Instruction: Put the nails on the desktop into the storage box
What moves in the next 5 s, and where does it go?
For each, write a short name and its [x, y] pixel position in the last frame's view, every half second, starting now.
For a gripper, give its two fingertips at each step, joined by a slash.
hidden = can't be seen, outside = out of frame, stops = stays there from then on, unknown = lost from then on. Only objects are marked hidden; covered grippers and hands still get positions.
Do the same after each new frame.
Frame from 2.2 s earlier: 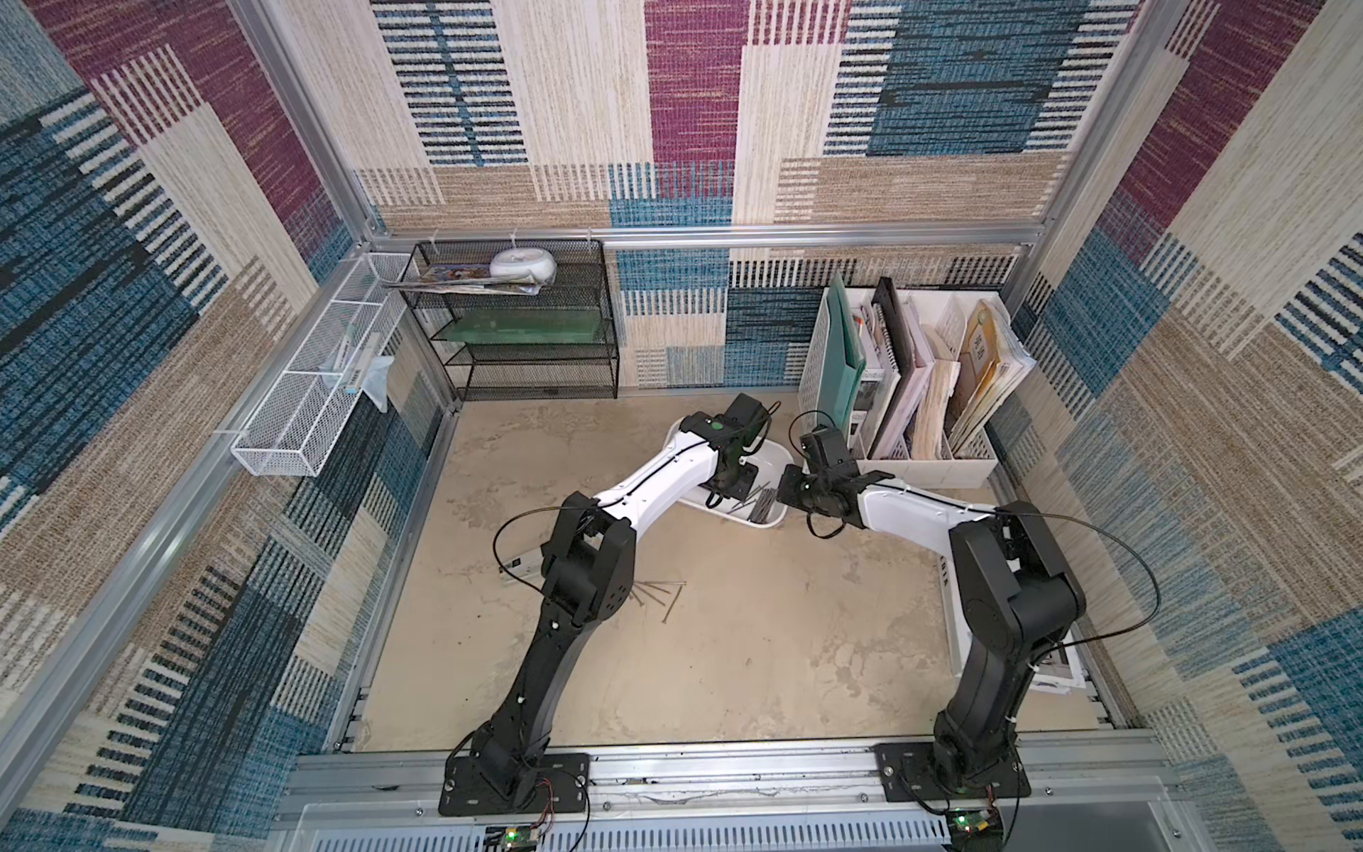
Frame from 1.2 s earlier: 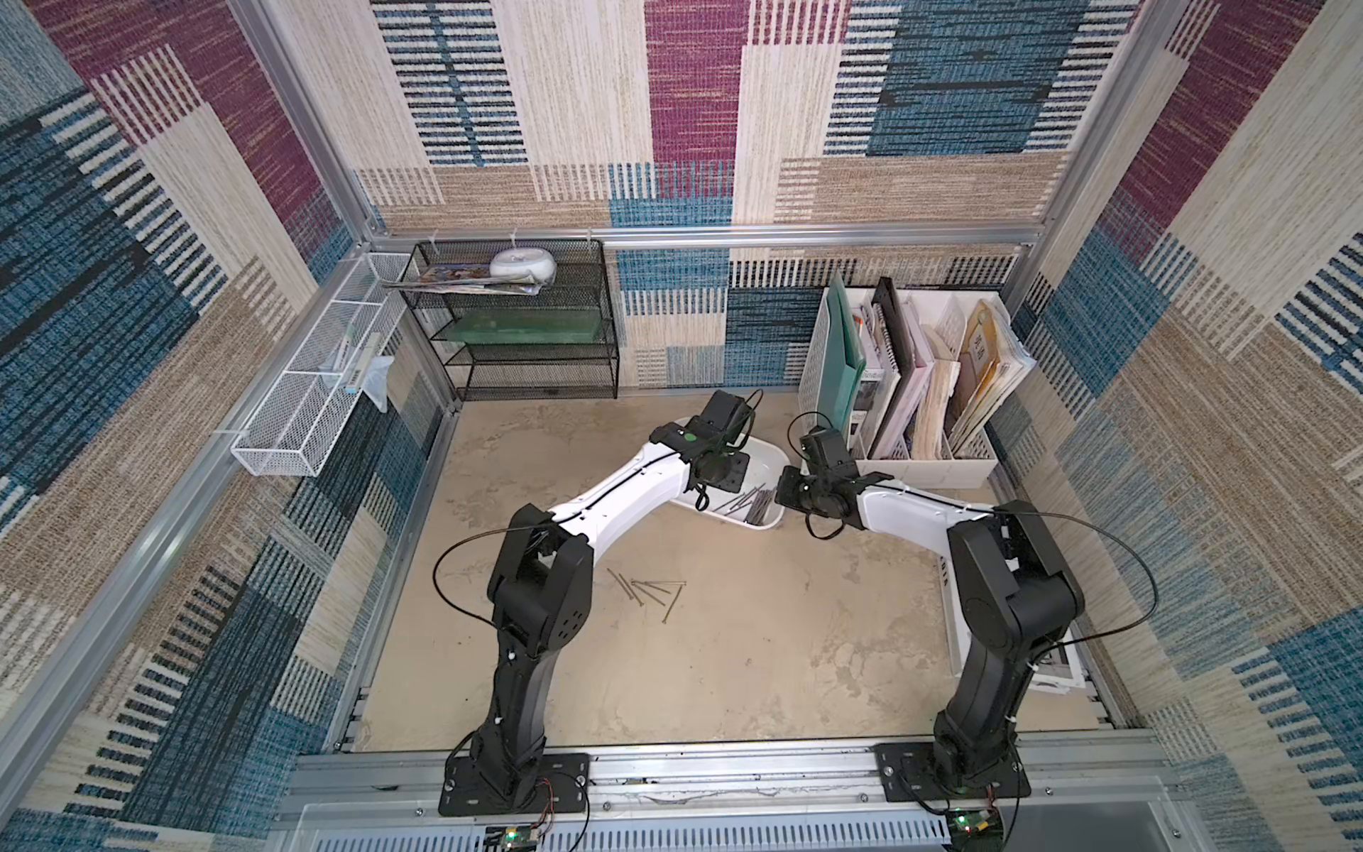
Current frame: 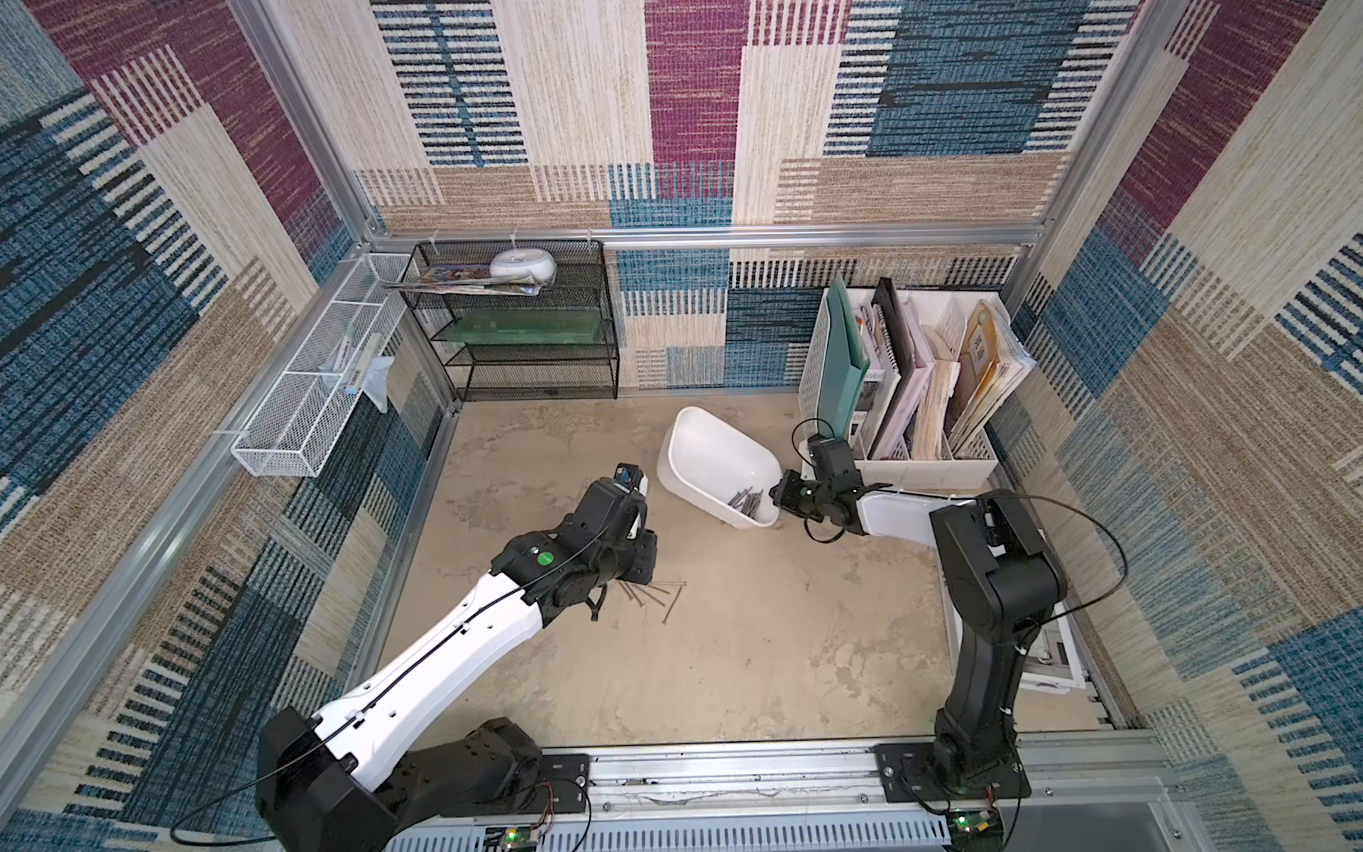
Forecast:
white storage box: [720, 466] [724, 478] [726, 478] [724, 482] [721, 492] [728, 496] [733, 497] [727, 498] [719, 498] stops
grey metal nail: [673, 603] hidden hidden hidden hidden hidden hidden hidden hidden [728, 529] [740, 521]
robot's left gripper: [633, 542]/[653, 545] [654, 595]/[673, 600] [661, 606]/[678, 612] [660, 611]/[673, 616] [668, 611]/[669, 612] [671, 596]/[673, 596] [704, 542]/[706, 543] [730, 527]/[732, 528] [714, 521]/[715, 522] [702, 490]/[718, 495] [635, 576]/[652, 581]

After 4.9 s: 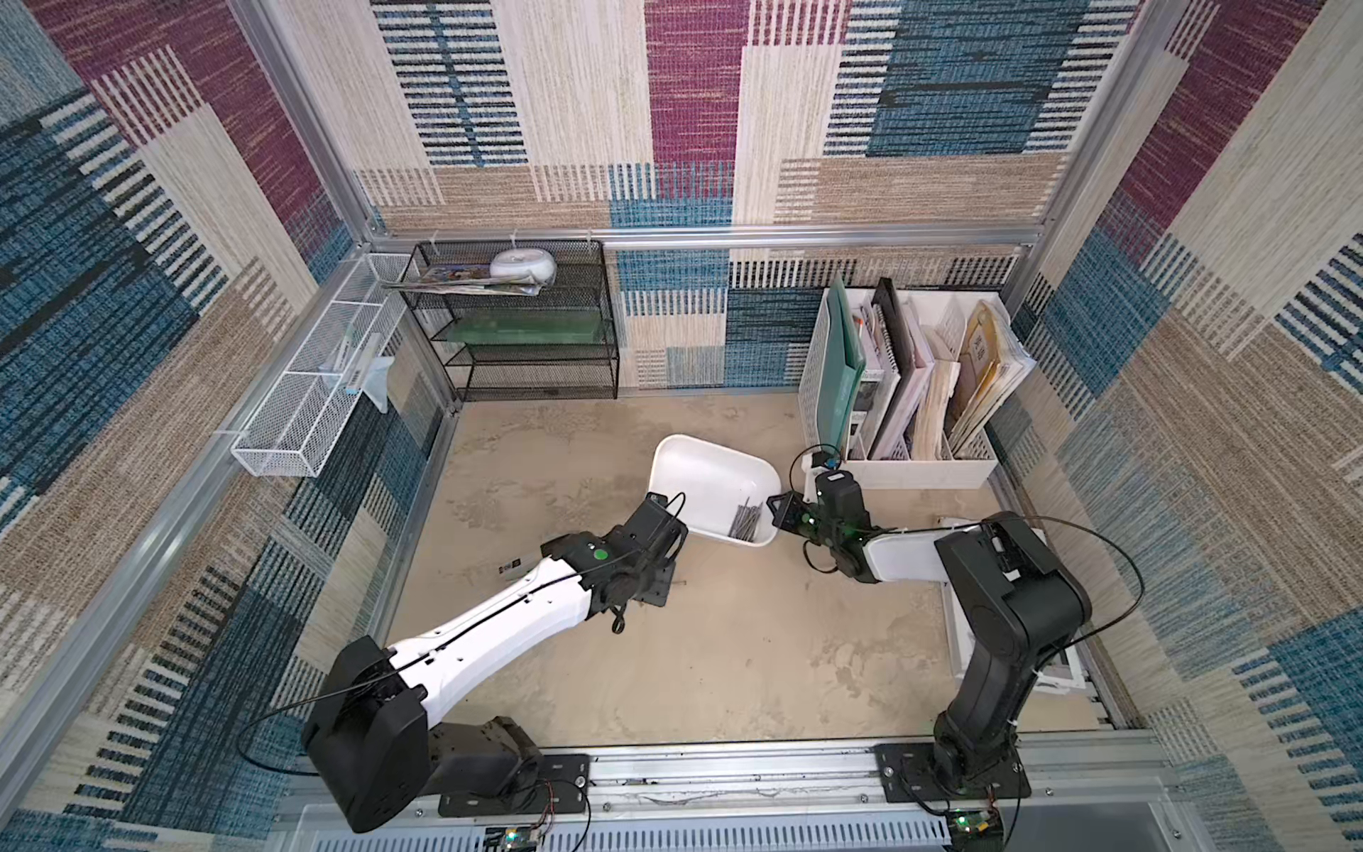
white storage box: [713, 490] [724, 484] [726, 481] [726, 479] [726, 479] [726, 479] [731, 477] [747, 471] stops
grey metal nail: [739, 522] [745, 515] [748, 513] [750, 511] [750, 511] [750, 511] [754, 510] [769, 505] [776, 507] stops
robot's left gripper: [638, 570]/[656, 574] [635, 585]/[651, 587] [614, 588]/[628, 587] [602, 588]/[615, 586] [610, 584]/[623, 582] [613, 588]/[625, 585] [652, 567]/[666, 565] [671, 567]/[683, 572] [670, 579]/[680, 587] [669, 580]/[673, 583] [682, 573]/[684, 575]
robot's right gripper: [771, 498]/[774, 499] [777, 498]/[780, 499] [781, 499]/[783, 500] [779, 499]/[782, 500] [778, 498]/[780, 499] [777, 498]/[780, 499] [781, 497]/[784, 498] [795, 495]/[798, 497] [805, 494]/[808, 496] stops

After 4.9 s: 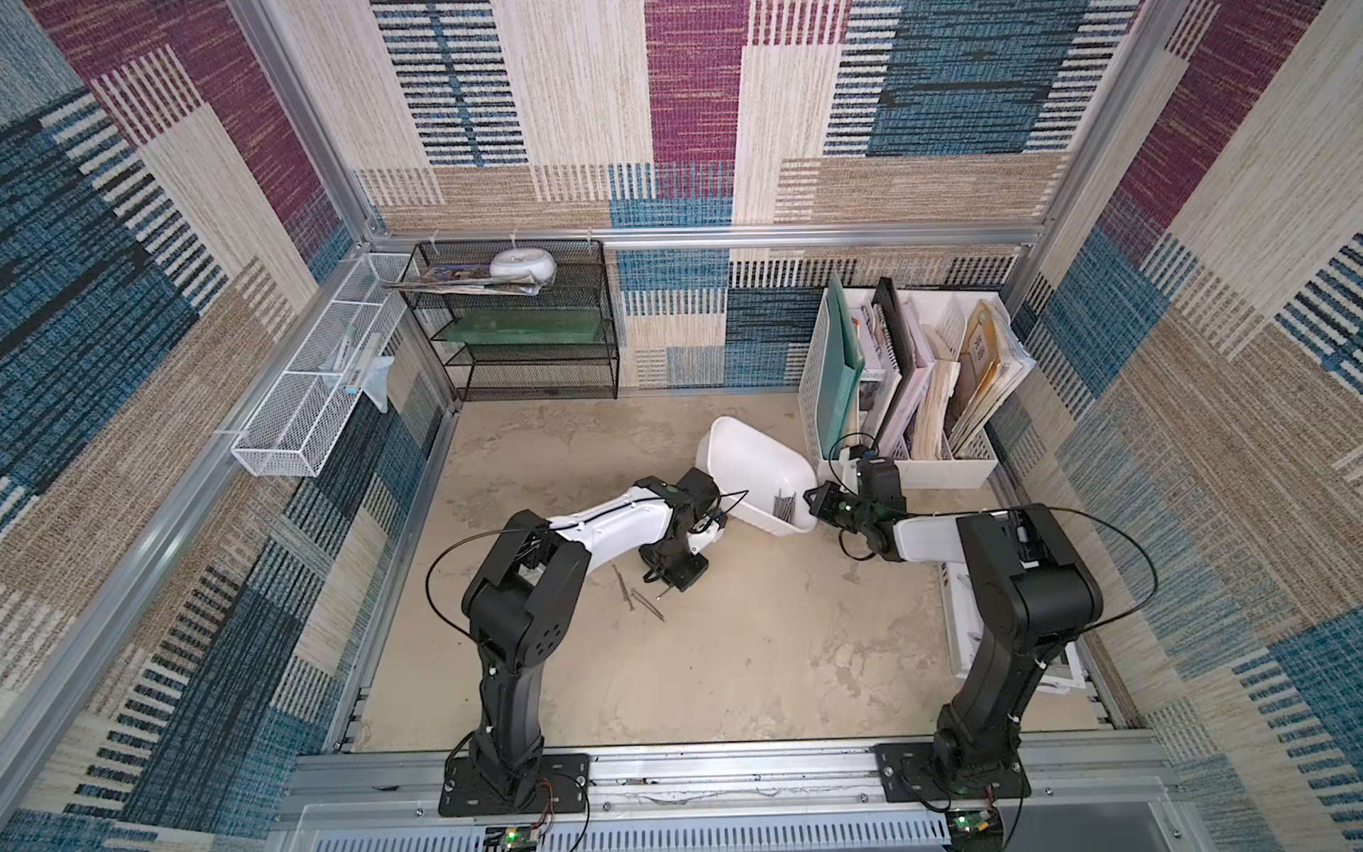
grey metal nail: hidden hidden [743, 490] [728, 507] [762, 518] [771, 520] stops
robot's left gripper: [679, 581]/[680, 582] [702, 530]/[704, 531] [752, 467]/[754, 467] [731, 500]/[732, 500] [712, 492]/[728, 493] [646, 597]/[662, 595] [669, 599]/[673, 598] [649, 625]/[653, 624] [641, 614]/[656, 611] [634, 625]/[647, 623] [645, 609]/[656, 608]

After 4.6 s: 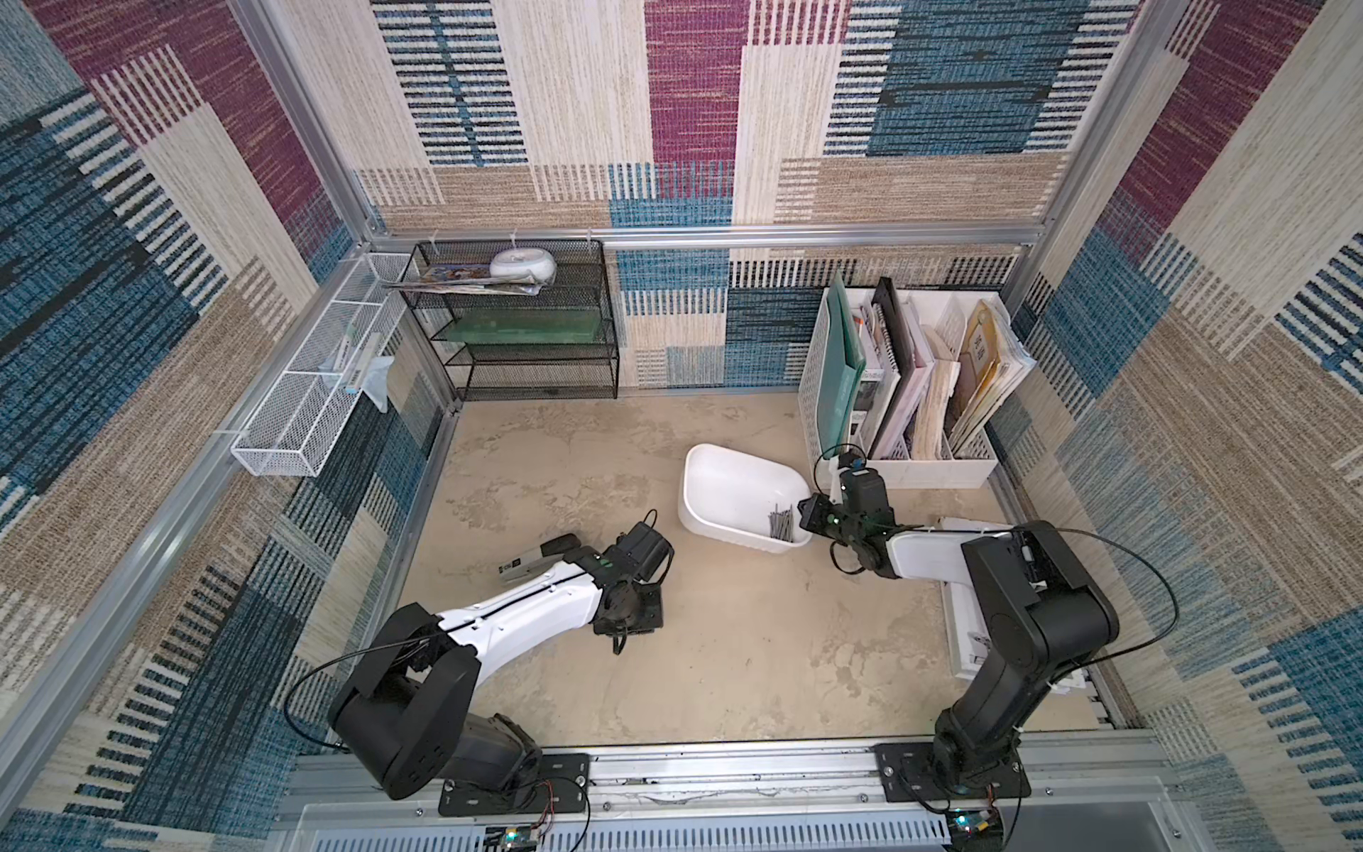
grey metal nail: hidden hidden [641, 616] [642, 616] [644, 616] [652, 608] [700, 550] [728, 514] [721, 521] [733, 525] [765, 528]
robot's left gripper: [635, 623]/[648, 622] [645, 607]/[656, 606] [639, 605]/[650, 604] [637, 611]/[642, 611] [642, 606]/[645, 606] [647, 600]/[649, 599] [712, 490]/[714, 490] [731, 508]/[733, 508] [721, 507]/[723, 507] [719, 510]/[729, 511] [668, 540]/[685, 542]

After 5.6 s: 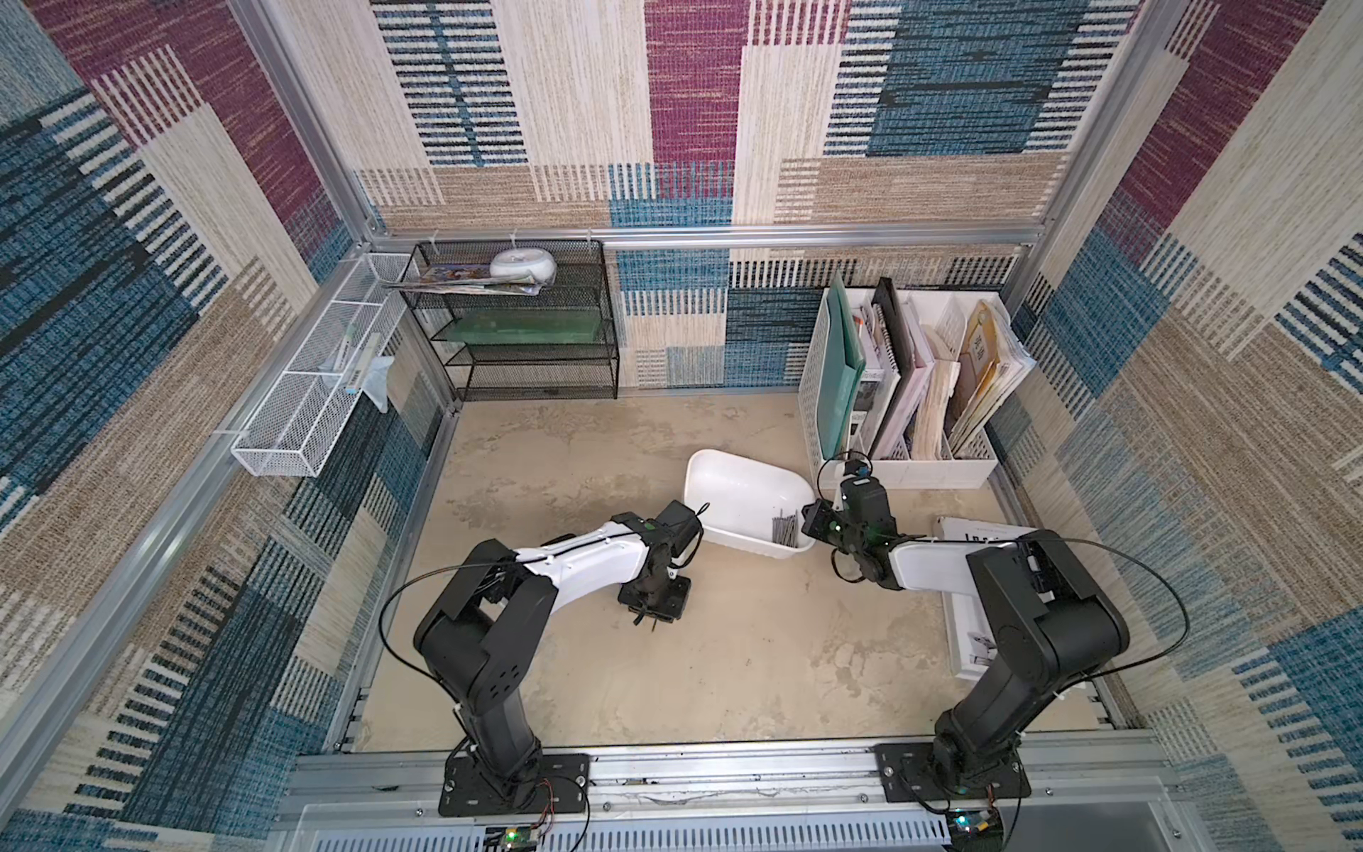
grey metal nail: [658, 611] hidden hidden [748, 501] [737, 521] [743, 527] [769, 530] stops
robot's left gripper: [656, 613]/[672, 617] [656, 612]/[658, 613] [684, 534]/[686, 534] [752, 498]/[754, 498] [737, 517]/[739, 517] [715, 509]/[735, 511] [613, 574]/[631, 573] [611, 574]/[625, 572] stops

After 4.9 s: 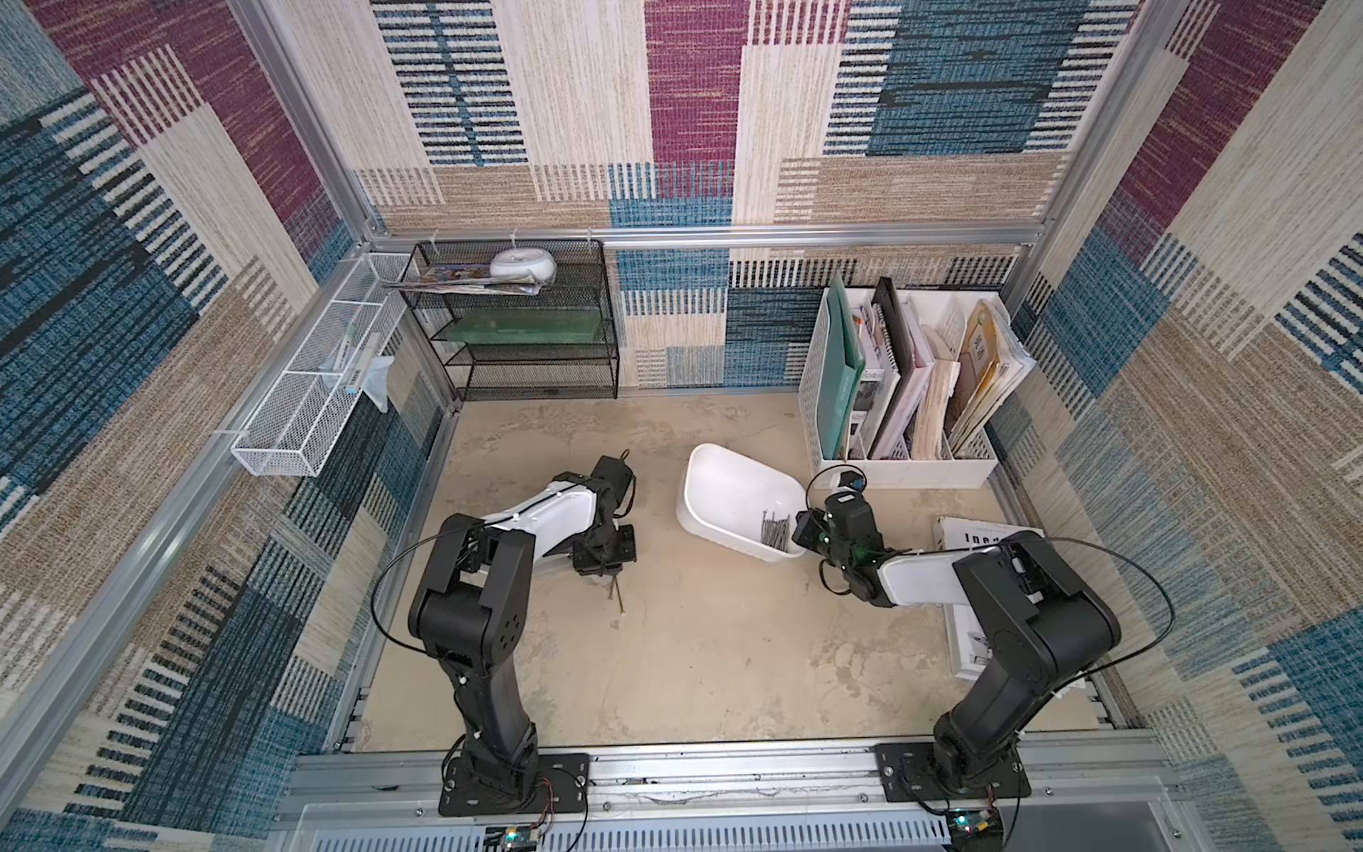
grey metal nail: [613, 584] [620, 562] [652, 521] [726, 494] [713, 520] [728, 520] [747, 521] [758, 522] [758, 523] [759, 529] [762, 534]
robot's left gripper: [614, 573]/[616, 572] [615, 566]/[616, 566] [660, 491]/[662, 491] [732, 479]/[734, 479] [719, 513]/[720, 513] [695, 484]/[714, 483] [607, 603]/[628, 599] [615, 611]/[633, 607] [617, 616]/[619, 616] [663, 530]/[665, 530] [741, 500]/[743, 500]

